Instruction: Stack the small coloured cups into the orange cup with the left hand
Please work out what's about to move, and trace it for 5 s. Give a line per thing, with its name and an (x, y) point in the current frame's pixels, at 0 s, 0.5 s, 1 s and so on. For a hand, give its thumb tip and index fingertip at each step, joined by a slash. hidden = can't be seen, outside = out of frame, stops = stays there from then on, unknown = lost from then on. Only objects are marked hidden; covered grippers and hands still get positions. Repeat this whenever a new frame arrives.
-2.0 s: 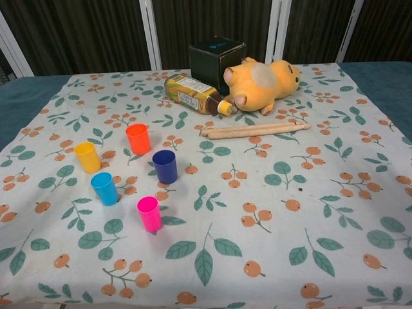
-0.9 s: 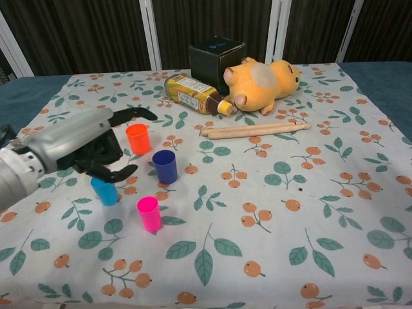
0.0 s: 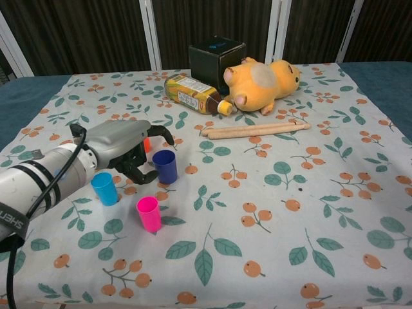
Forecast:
dark blue cup: (165, 167) (166, 170) (154, 124) (125, 115) (129, 126) (136, 134) (138, 138) stops
yellow cup: hidden hidden (88, 157) (88, 157) (88, 157) (88, 157) (88, 157) (88, 157) (91, 154) (101, 105) (123, 113)
left robot hand: (158, 173)/(173, 144) (160, 176)/(169, 155) (147, 131)/(154, 108) (119, 121)/(124, 100) (122, 133)/(127, 113) (102, 155)/(118, 119) (84, 167)/(103, 133) (87, 162)/(100, 143) (91, 158)/(100, 145) (101, 109)/(108, 95) (124, 117)/(130, 103)

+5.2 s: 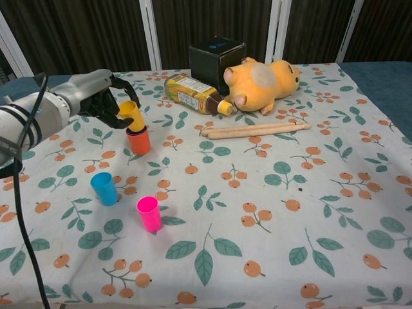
yellow cup: (132, 117) (136, 128) (138, 136) stops
light blue cup: (105, 189) (105, 189) (105, 189) (105, 189) (105, 189) (106, 188) (118, 157) (136, 100) (139, 111) (138, 124) (138, 136)
left robot hand: (133, 120)/(138, 107) (136, 126)/(143, 101) (120, 151)/(135, 104) (95, 195)/(119, 146) (99, 203)/(119, 168) (105, 197)/(119, 178) (117, 164)/(127, 150) (138, 107)/(143, 91) (142, 118)/(144, 101) (137, 126)/(141, 102) (120, 156)/(133, 111)

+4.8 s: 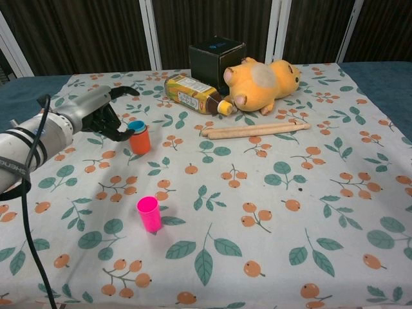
pink cup: (149, 214) (149, 214) (149, 214) (149, 214) (149, 214) (149, 214) (149, 215) (147, 191) (145, 132) (138, 113) (135, 121)
left robot hand: (134, 131)/(139, 94) (100, 192)/(124, 135) (104, 235)/(133, 169) (131, 238)/(152, 175) (144, 229)/(160, 186) (144, 226)/(154, 201) (148, 225)/(160, 208) (147, 200)/(156, 183) (147, 138)/(149, 121) (141, 118)/(140, 100) (135, 124)/(135, 101)

